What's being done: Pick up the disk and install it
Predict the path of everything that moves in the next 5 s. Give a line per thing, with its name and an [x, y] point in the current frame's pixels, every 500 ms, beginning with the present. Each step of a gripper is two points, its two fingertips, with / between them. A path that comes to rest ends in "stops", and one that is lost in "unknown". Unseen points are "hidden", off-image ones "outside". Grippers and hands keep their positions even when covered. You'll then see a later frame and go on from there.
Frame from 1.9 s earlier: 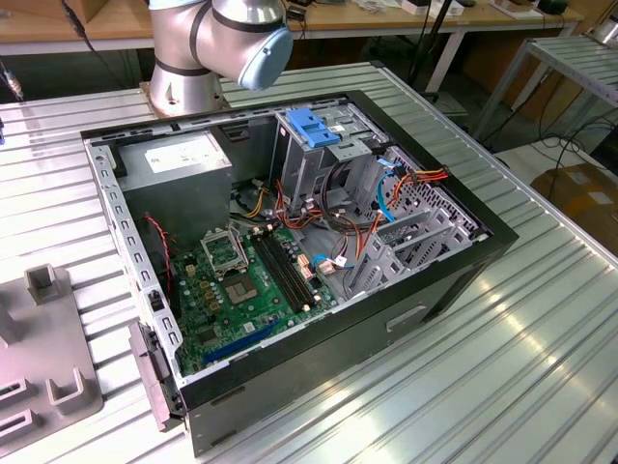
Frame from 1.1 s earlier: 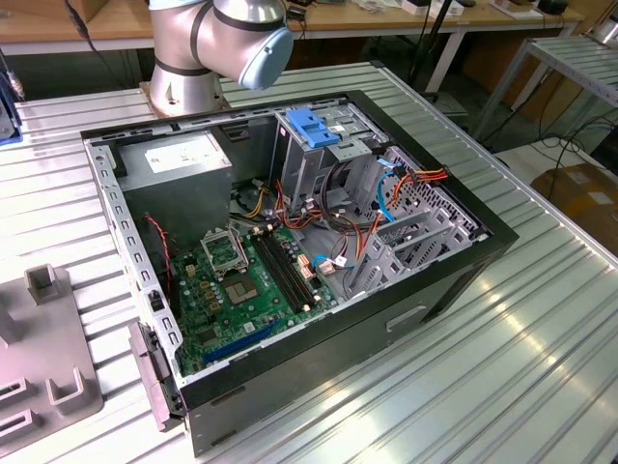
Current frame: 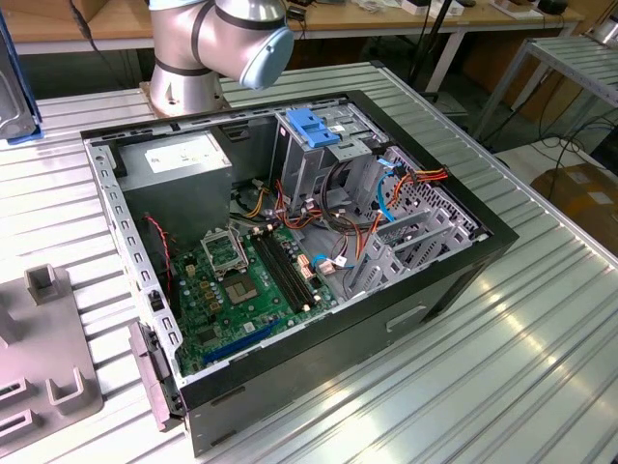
hard disk in blue caddy: [0, 49] [0, 48] [1, 47] [1, 45] [2, 44] [6, 43] [14, 43] [25, 43] [35, 43] [45, 42] [55, 42]

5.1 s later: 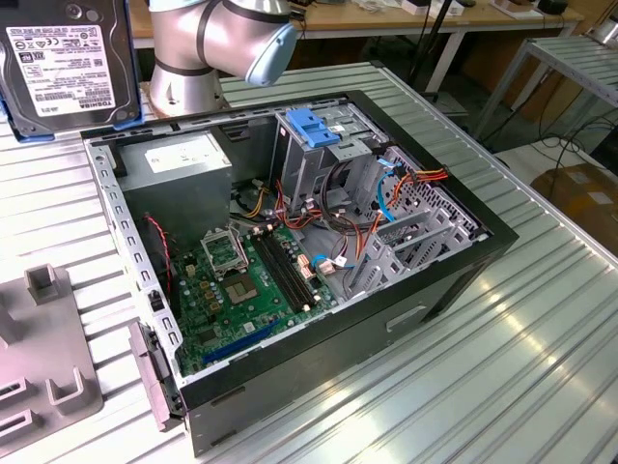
hard disk in blue caddy: [57, 42] [73, 42] [89, 42] [105, 43] [117, 43] [128, 44] [139, 46] [150, 48] [161, 50] [172, 52] [188, 52]
gripper: outside/[1, 13] outside/[19, 13] outside/[51, 13] outside/[63, 15] outside/[77, 15] [82, 1]/[90, 16] [90, 3]/[98, 18] [99, 4]/[108, 20] [109, 7]/[118, 23] [128, 12]/[138, 28] [145, 15]/[156, 30]

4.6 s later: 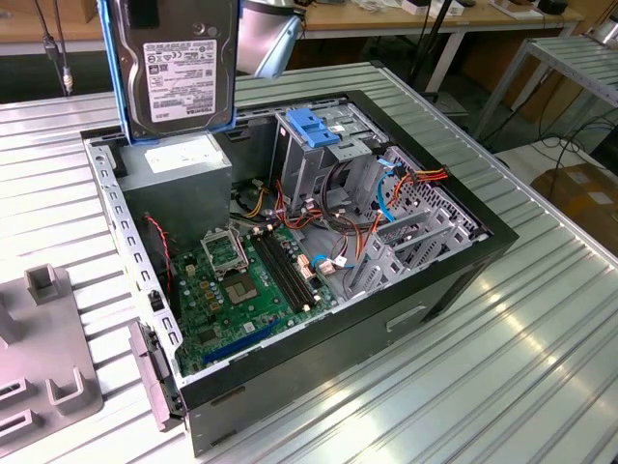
hard disk in blue caddy: [174, 52] [192, 52] [209, 52] [227, 52] [232, 52] [233, 53] [234, 54] [237, 57] [239, 61] [244, 67] [249, 75]
gripper: [132, 13]/[142, 28] [149, 15]/[160, 31] [167, 17]/[179, 32] [191, 17]/[203, 32] [195, 17]/[207, 31] [196, 17]/[208, 32] [197, 18]/[209, 33] [199, 21]/[212, 36] [202, 24]/[214, 39] [206, 30]/[219, 46] [212, 38]/[225, 54]

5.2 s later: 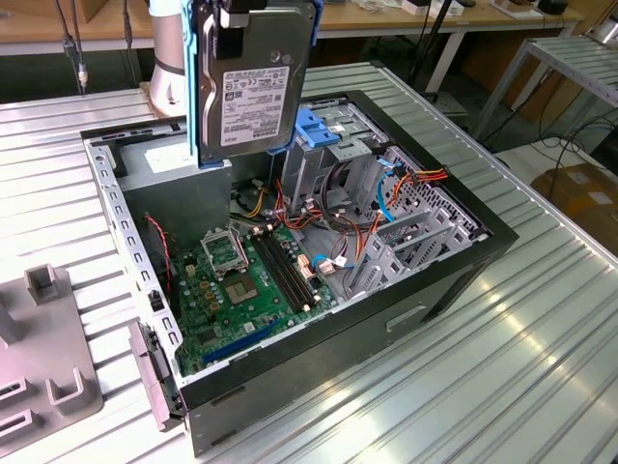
hard disk in blue caddy: [251, 78] [262, 82] [274, 85] [285, 88] [296, 92] [307, 90] [309, 89] [312, 92] [316, 97] [328, 102] [340, 107]
gripper: [214, 41]/[228, 57] [225, 53]/[239, 71] [233, 57]/[248, 74] [249, 56]/[265, 73] [264, 55]/[279, 72] [275, 54]/[291, 71] [279, 54]/[294, 70] [279, 54]/[294, 70] [284, 60]/[300, 77] [293, 70]/[310, 88] [310, 81]/[328, 99]

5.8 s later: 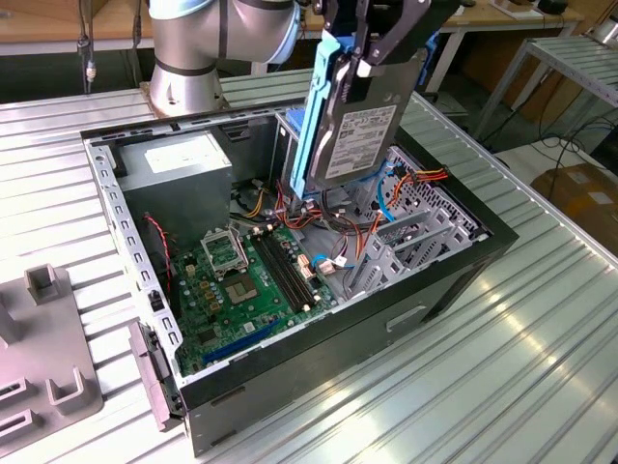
hard disk in blue caddy: [359, 116] [377, 126] [388, 133] [399, 138] [412, 141] [427, 138] [440, 136] [447, 139] [449, 148] [448, 153] [447, 159]
gripper: [335, 82]/[353, 99] [352, 91]/[371, 108] [363, 99]/[382, 117] [373, 104]/[393, 123] [389, 108]/[409, 126] [406, 107]/[425, 124] [426, 104]/[446, 121] [438, 109]/[457, 125] [437, 116]/[457, 132] [437, 120]/[455, 137] [436, 128]/[454, 144]

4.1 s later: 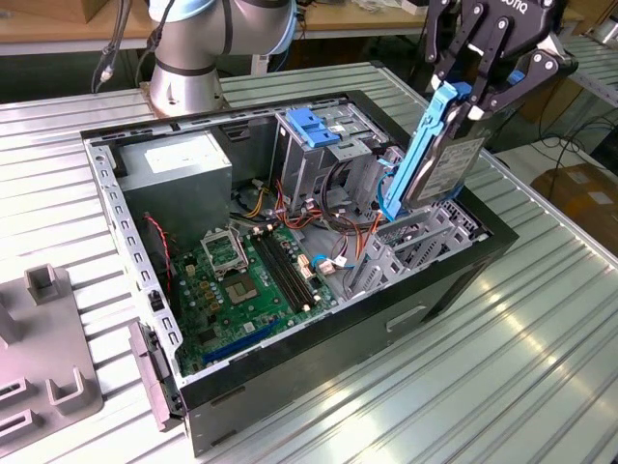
hard disk in blue caddy: [449, 148] [448, 154] [446, 161] [445, 167] [443, 172] [440, 176] [438, 181] stops
gripper: [437, 117]/[456, 133] [437, 122]/[455, 139] [435, 129]/[453, 145] [435, 136]/[453, 153] [433, 142]/[450, 159] [432, 143]/[449, 159] [427, 154]/[445, 170] [427, 155]/[444, 171] stops

